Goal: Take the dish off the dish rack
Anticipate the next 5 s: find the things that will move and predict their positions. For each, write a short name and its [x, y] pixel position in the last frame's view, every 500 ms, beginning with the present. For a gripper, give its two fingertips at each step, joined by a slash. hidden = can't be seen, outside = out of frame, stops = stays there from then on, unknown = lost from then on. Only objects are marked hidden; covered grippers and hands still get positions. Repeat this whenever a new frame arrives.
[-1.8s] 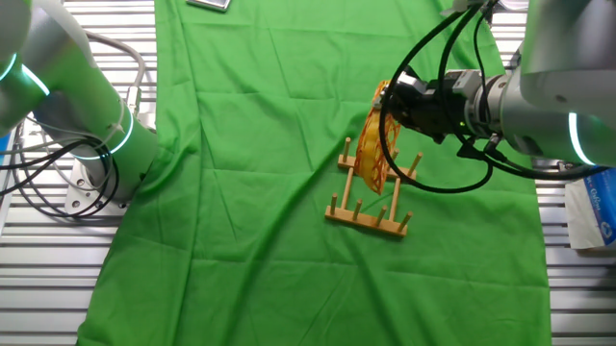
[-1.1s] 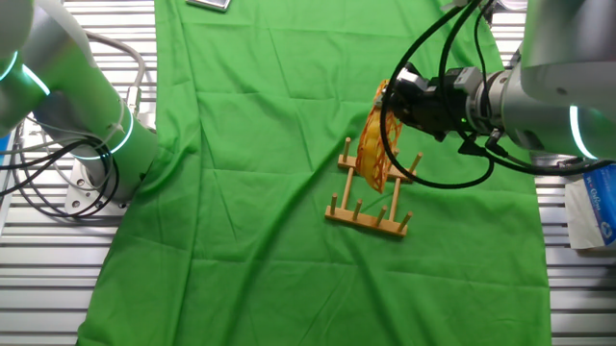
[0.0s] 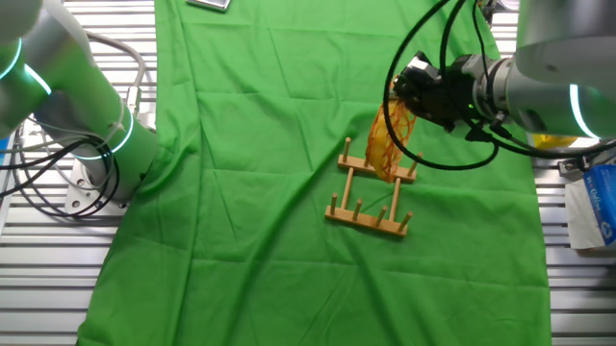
orange woven basket dish: [391, 130] [393, 129] [395, 128] [397, 127] [398, 128] [397, 124] [395, 115] [393, 109] [389, 85] [391, 80] [391, 79]
gripper: [391, 96]/[393, 98] [392, 94]/[394, 96] [397, 90]/[398, 92] [398, 89]/[400, 92] [397, 90]/[399, 92] [398, 90]/[400, 92] [398, 89]/[400, 92] [389, 59]/[391, 62] [385, 43]/[386, 45] stops

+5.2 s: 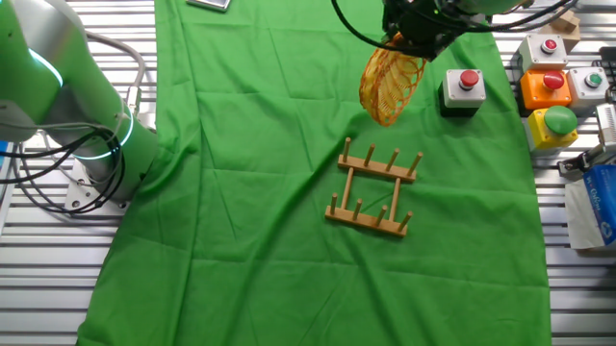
orange woven basket dish: [392, 79] [383, 60] [380, 48] [381, 45] [380, 45] [381, 47] [380, 47] [379, 49] [379, 49] [380, 46] [381, 44]
gripper: [384, 39]/[386, 41] [373, 21]/[374, 23] [375, 12]/[376, 14] [375, 12]/[376, 14] [374, 15]/[376, 18] [374, 16]/[375, 19] [375, 17]/[376, 19] [374, 18]/[375, 20] [372, 18]/[373, 20] [372, 18]/[373, 20] [374, 12]/[375, 15]

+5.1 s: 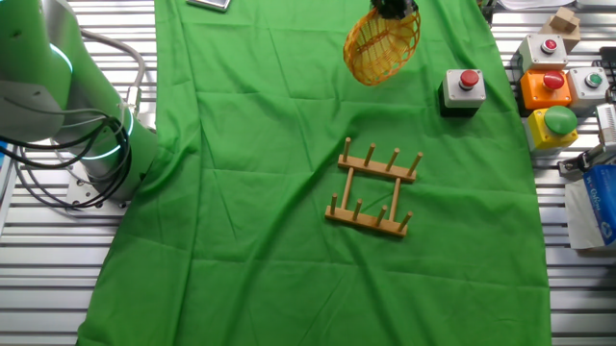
orange woven basket dish: [381, 43] [387, 37] [390, 40] stops
gripper: [374, 12]/[375, 14] [380, 8]/[381, 10] [386, 15]/[387, 17] [385, 15]/[386, 17] [387, 11]/[388, 13] [387, 10]/[388, 12] [383, 12]/[384, 14] [383, 13]/[384, 15] [382, 11]/[385, 16] [379, 7]/[388, 20] [378, 4]/[388, 19]

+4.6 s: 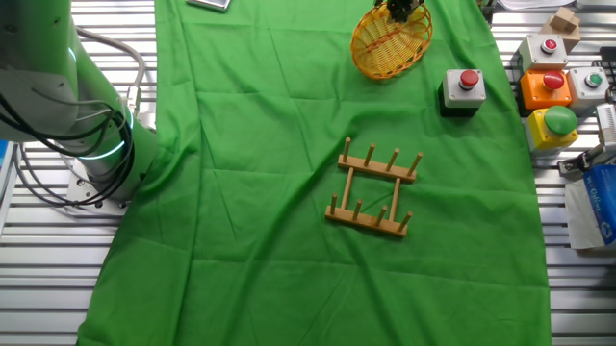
orange woven basket dish: [391, 39] [391, 40] [392, 41] [380, 37] [373, 35] stops
gripper: [379, 6]/[388, 20] [378, 4]/[388, 19] [379, 7]/[384, 15] [378, 6]/[385, 17] [375, 2]/[391, 24] [380, 11]/[398, 34] [381, 22]/[399, 42] [382, 31]/[392, 43] [387, 38]/[387, 38] stops

